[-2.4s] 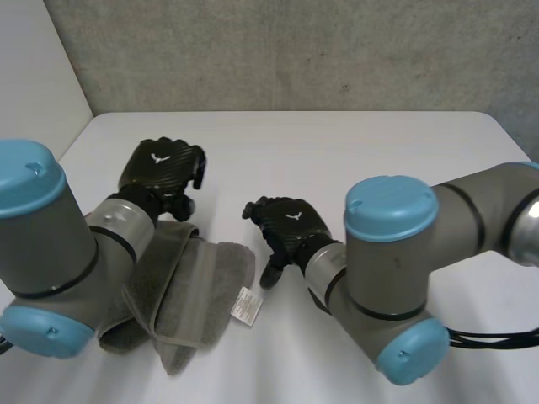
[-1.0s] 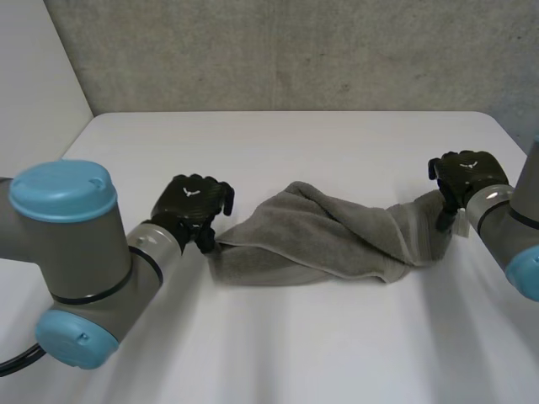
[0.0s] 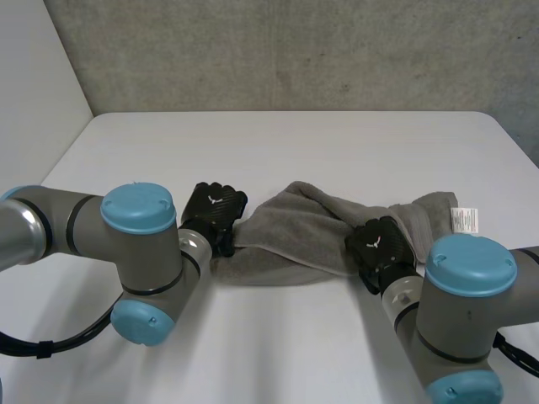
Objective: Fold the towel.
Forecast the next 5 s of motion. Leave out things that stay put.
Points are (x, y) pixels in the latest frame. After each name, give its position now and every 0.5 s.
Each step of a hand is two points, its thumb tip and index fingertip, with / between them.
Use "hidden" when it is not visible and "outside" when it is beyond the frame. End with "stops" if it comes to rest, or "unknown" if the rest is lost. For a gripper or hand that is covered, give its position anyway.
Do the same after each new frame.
grey towel: (333, 238) (326, 232) (363, 217) (320, 117) (292, 172) (298, 205) (305, 216) (305, 215) (304, 188) (291, 134) (285, 140)
left hand: (229, 253)/(239, 218) (230, 252)/(240, 219) (238, 233)/(248, 207) (194, 71)/(197, 53) (180, 187)/(194, 157) (175, 246)/(194, 209) (165, 264)/(186, 227) (145, 245)/(165, 208) (113, 163)/(129, 127) (103, 70)/(109, 44) (136, 141)/(145, 117)
right hand: (373, 291)/(350, 255) (390, 247)/(371, 210) (437, 186)/(418, 151) outside (399, 226)/(371, 190) (441, 248)/(418, 211) (462, 262)/(442, 227) (474, 252)/(453, 217) (508, 165)/(484, 129) (491, 63)/(478, 38) (437, 133)/(421, 108)

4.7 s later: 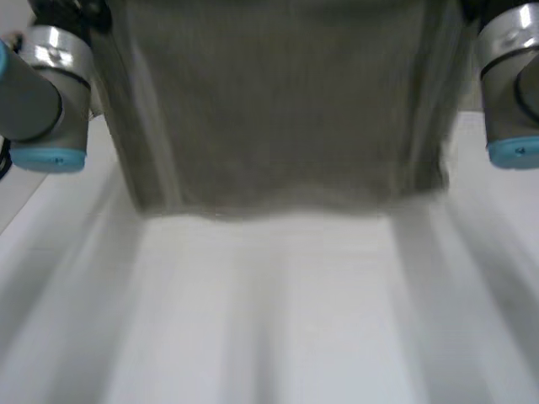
grey towel: (282, 105) (289, 161) (302, 207) (304, 230) (302, 223) (302, 226) (302, 226) (302, 226) (302, 226) (332, 227) (363, 233)
left hand: (104, 29)/(104, 10) (135, 184)/(148, 154) (100, 208)/(119, 167) (157, 207)/(170, 179) (170, 202)/(184, 148) (171, 238)/(192, 157) (171, 253)/(193, 166) (171, 248)/(191, 159) (170, 250)/(190, 161) (170, 250)/(190, 160) (173, 238)/(190, 145)
right hand: (470, 19)/(465, 2) (444, 179)/(423, 148) (506, 212)/(480, 173) (449, 214)/(429, 186) (437, 195)/(422, 142) (448, 242)/(431, 189) (457, 270)/(439, 231) (461, 265)/(444, 229) (460, 267)/(446, 234) (513, 248)/(499, 222) outside

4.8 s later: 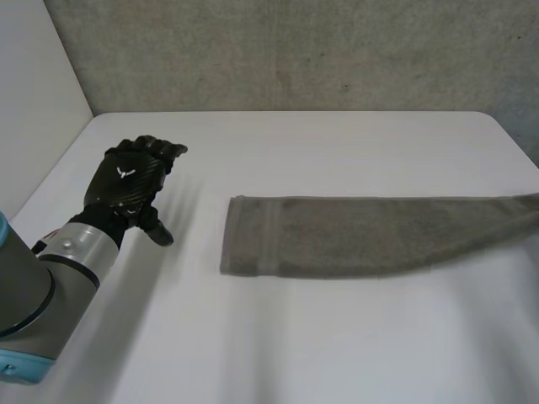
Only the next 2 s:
grey towel: (383, 233) (332, 233) (301, 233) stops
left hand: (168, 242)/(186, 150) (179, 232)/(196, 137) (191, 231)/(209, 135) (206, 242)/(227, 147) (221, 254)/(245, 160)
right hand: outside outside (266, 265)/(243, 232) (319, 266)/(299, 233) (372, 266)/(354, 234)

